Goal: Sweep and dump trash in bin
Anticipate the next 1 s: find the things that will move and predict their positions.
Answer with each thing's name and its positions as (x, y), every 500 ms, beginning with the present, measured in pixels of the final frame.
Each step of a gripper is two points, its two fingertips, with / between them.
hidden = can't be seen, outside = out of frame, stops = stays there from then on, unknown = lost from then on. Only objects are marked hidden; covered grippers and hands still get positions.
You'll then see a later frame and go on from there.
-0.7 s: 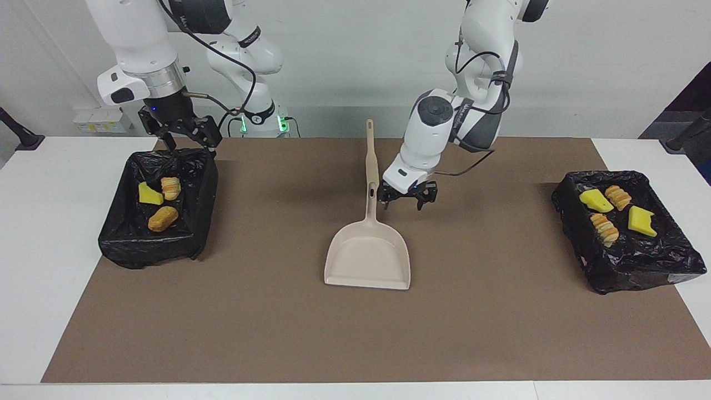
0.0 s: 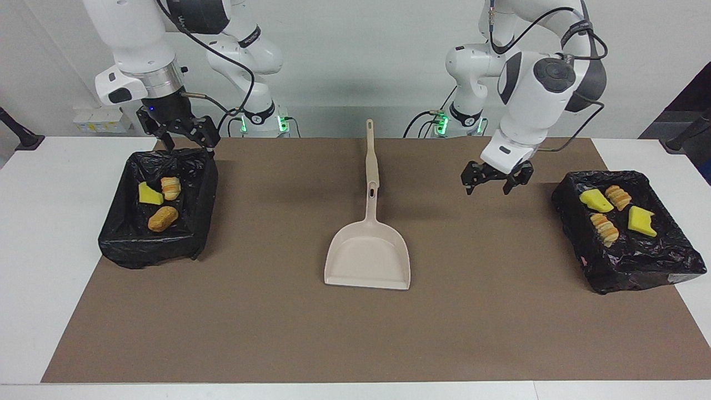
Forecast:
robot's left gripper: (470, 193)/(504, 192) (507, 175)/(544, 175) (526, 148)/(564, 146)

